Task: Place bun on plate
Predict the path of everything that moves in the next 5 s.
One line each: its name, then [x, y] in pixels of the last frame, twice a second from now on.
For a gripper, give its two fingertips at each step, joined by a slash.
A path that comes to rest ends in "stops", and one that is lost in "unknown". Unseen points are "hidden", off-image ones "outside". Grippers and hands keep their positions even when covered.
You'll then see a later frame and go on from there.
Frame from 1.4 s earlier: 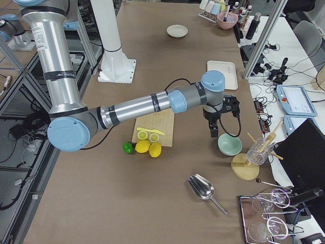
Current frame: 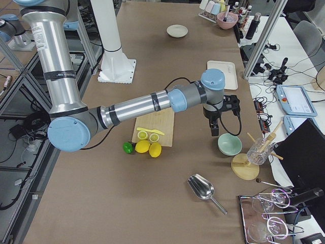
round cream plate: [177, 31] [177, 31] [177, 31] [177, 31] [177, 31] [177, 31] [177, 31] [177, 31] [178, 32] [181, 37] [186, 43]
robot's left gripper: outside outside outside/[195, 0] [190, 10]/[189, 13] [186, 19]/[184, 22] [184, 23]/[181, 26] [182, 26]/[180, 28] [181, 27]/[180, 29] [180, 28]/[180, 28] [182, 26]/[182, 26] [188, 31]/[188, 31]
robot's right gripper: [211, 119]/[214, 135] [211, 118]/[214, 134] [212, 117]/[215, 133] [212, 116]/[216, 132] [212, 114]/[215, 129] [210, 112]/[214, 127] [210, 112]/[214, 127] [211, 111]/[214, 126] [212, 111]/[215, 127] [211, 112]/[214, 127] [210, 113]/[213, 129]

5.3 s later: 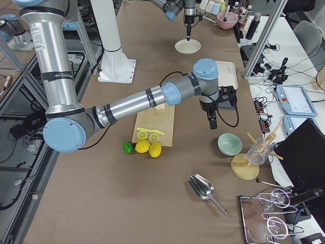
round cream plate: [188, 46] [181, 56] [175, 66] [172, 71] stops
robot's left gripper: [187, 40]/[187, 40] [178, 57]/[178, 57] [170, 62]/[170, 63] [174, 55]/[173, 58] [185, 42]/[185, 44] [191, 34]/[191, 37] [196, 29]/[196, 32] [200, 26]/[200, 29] [202, 23]/[203, 26] stops
robot's right gripper: [210, 113]/[213, 128] [210, 113]/[213, 128] [209, 114]/[212, 130] [207, 111]/[211, 127] [204, 103]/[208, 118] [193, 98]/[198, 112] [179, 94]/[182, 107] [168, 95]/[169, 106] [163, 97]/[164, 107] [161, 101]/[163, 110] [161, 104]/[162, 108]

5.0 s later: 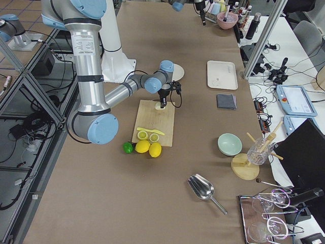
small white bun: [160, 106] [163, 94] [167, 82] [170, 71] [171, 74] [172, 75] stops
robot's left gripper: [202, 22]/[203, 26] [202, 23]/[203, 27] [202, 23]/[202, 27] [202, 23]/[202, 27] [201, 25]/[201, 29] [200, 26]/[201, 30] [201, 25]/[201, 29] [204, 20]/[204, 23] [207, 4]/[208, 7] outside outside
robot's right gripper: [161, 104]/[162, 108] [164, 97]/[165, 98] [172, 75]/[172, 76] [172, 66]/[172, 66] [171, 67]/[171, 68] [169, 67]/[170, 70] [169, 63]/[173, 71] [180, 63]/[183, 73] [197, 72]/[202, 82] [210, 87]/[216, 98] [222, 96]/[228, 108]

